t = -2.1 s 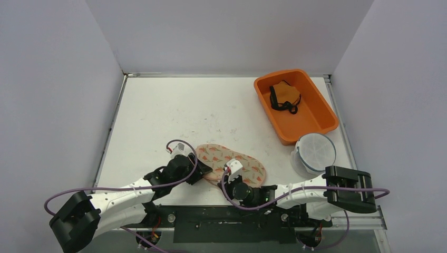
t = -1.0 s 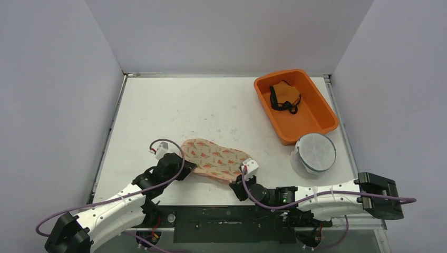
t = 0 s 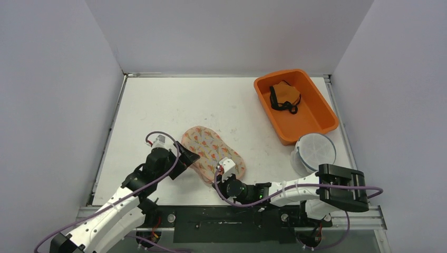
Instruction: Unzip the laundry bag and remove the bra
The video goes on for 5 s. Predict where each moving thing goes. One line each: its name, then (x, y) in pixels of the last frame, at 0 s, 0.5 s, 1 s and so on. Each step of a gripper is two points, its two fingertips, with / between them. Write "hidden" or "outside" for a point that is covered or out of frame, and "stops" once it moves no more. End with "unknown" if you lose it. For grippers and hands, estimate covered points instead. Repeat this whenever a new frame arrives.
robot's left gripper: (187, 167)/(199, 156) (201, 178)/(210, 171) (203, 172)/(203, 171) (202, 170)/(202, 170) (203, 167)/(203, 167) (196, 162)/(210, 155) (191, 181)/(202, 172) (196, 176)/(199, 173) (198, 174)/(198, 174) (202, 172)/(202, 172) (199, 165)/(210, 159)
robot's right gripper: (213, 184)/(213, 183) (207, 184)/(207, 184) (207, 184)/(207, 184) (216, 184)/(216, 184) (228, 184)/(228, 184) (220, 187)/(220, 187) (201, 185)/(202, 185) (201, 186)/(201, 186) (208, 186)/(208, 186) (222, 184)/(222, 184) (225, 185)/(225, 185)

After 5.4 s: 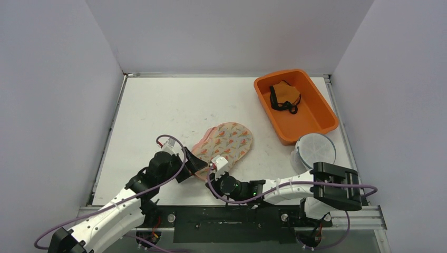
robot's left gripper: (195, 172)/(207, 164) (195, 177)/(206, 169) (188, 179)/(201, 171) (195, 178)/(205, 170) (198, 171)/(198, 170) (198, 170)/(198, 170) (198, 171)/(199, 171) (198, 172)/(199, 172) (197, 171)/(197, 171) (201, 177)/(201, 177) (193, 178)/(208, 172)
robot's right gripper: (206, 183)/(207, 183) (200, 185)/(201, 185) (202, 180)/(202, 180) (202, 180)/(202, 180) (208, 183)/(208, 182) (216, 183)/(216, 183) (220, 183)/(220, 183) (222, 183)/(223, 183) (211, 185)/(228, 177) (224, 164)/(240, 167) (225, 158)/(242, 160)

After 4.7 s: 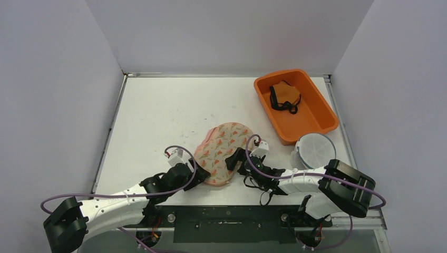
patterned pink mesh laundry bag: (224, 153) (217, 148) (205, 142) (208, 144) (208, 144) (208, 144) (209, 143) (211, 144) (211, 145) (215, 147) (221, 149)
robot's left gripper: (199, 180)/(209, 174) (186, 172)/(202, 167) (174, 168)/(191, 162) (173, 155)/(188, 148) (181, 152)/(192, 146) (178, 155)/(191, 148) (183, 156)/(188, 153) (188, 151)/(188, 151) (190, 155)/(191, 154) (210, 151)/(210, 151) (237, 159)/(237, 160)
robot's right gripper: (227, 159)/(242, 163) (219, 154)/(237, 153) (208, 150)/(225, 145) (218, 155)/(235, 149) (222, 171)/(238, 163) (223, 170)/(239, 163) (226, 172)/(240, 165) (227, 170)/(243, 163) (229, 168)/(245, 162) (238, 154)/(255, 153) (250, 141)/(267, 144)

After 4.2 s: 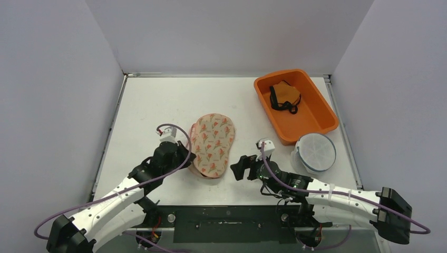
patterned pink mesh laundry bag: (212, 145) (218, 148) (224, 151) (227, 152) (228, 152) (228, 152) (230, 151) stops
navy blue bra: hidden hidden (210, 145) (211, 146) (211, 147) (212, 147) (215, 149) (218, 150) stops
robot's left gripper: (195, 155)/(195, 155) (227, 158)/(227, 158) (246, 165)/(252, 169) (227, 154)/(242, 162) (189, 165)/(201, 160) (184, 165)/(195, 159) (185, 169)/(194, 164) (206, 170)/(207, 169) (198, 171)/(206, 167) (210, 157)/(210, 157) (209, 163)/(209, 163)
robot's right gripper: (231, 165)/(248, 161) (241, 143)/(258, 144) (259, 141)/(276, 144) (254, 148)/(273, 148) (234, 152)/(252, 152) (224, 144)/(240, 145) (228, 143)/(243, 144) (228, 149)/(243, 150) (228, 150)/(242, 152) (227, 149)/(239, 154) (224, 150)/(236, 154)

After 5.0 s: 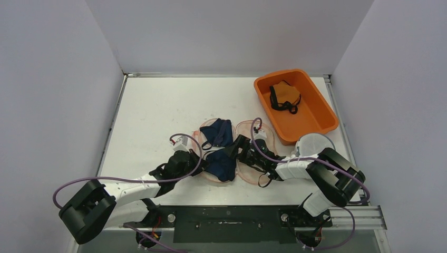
navy blue bra: (219, 150) (217, 150) (215, 150) (214, 149) (214, 148) (213, 148) (213, 148) (217, 148) (223, 146) (231, 138) (248, 112)
robot's left gripper: (209, 163)/(209, 163) (208, 166)/(208, 166) (209, 166)/(209, 166) (205, 158)/(208, 157) (200, 159)/(203, 158) (203, 159)/(205, 158) (205, 160)/(207, 159) (201, 154)/(204, 153) (194, 154)/(197, 153) stops
robot's right gripper: (224, 150)/(236, 154) (223, 150)/(230, 152) (218, 145)/(228, 148) (216, 145)/(225, 147) (215, 145)/(223, 148) (213, 144)/(221, 147) (215, 146)/(216, 146) (218, 142)/(219, 142) (218, 136)/(219, 136) (223, 121)/(224, 120) (239, 92)/(240, 91)

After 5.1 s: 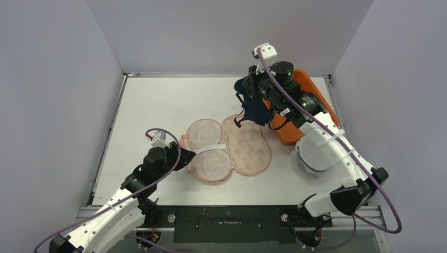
navy blue bra: (254, 103) (269, 77) (288, 77) (287, 89) (288, 100) (289, 111) (290, 114) (291, 114) (291, 114) (290, 111) (286, 105)
robot's left gripper: (191, 155)/(194, 153) (192, 155)/(195, 154) (194, 156)/(198, 154) (198, 156)/(201, 155) (201, 159)/(205, 157) (203, 158)/(206, 156) (204, 159)/(207, 156) stops
robot's right gripper: (245, 82)/(246, 82) (266, 51)/(266, 51) (288, 50)/(289, 50) (280, 66)/(281, 66) (283, 97)/(283, 97) (284, 99)/(296, 100) (292, 101)/(308, 110) (297, 97)/(307, 111) (299, 101)/(301, 104) (292, 96)/(292, 96) (285, 93)/(289, 93)

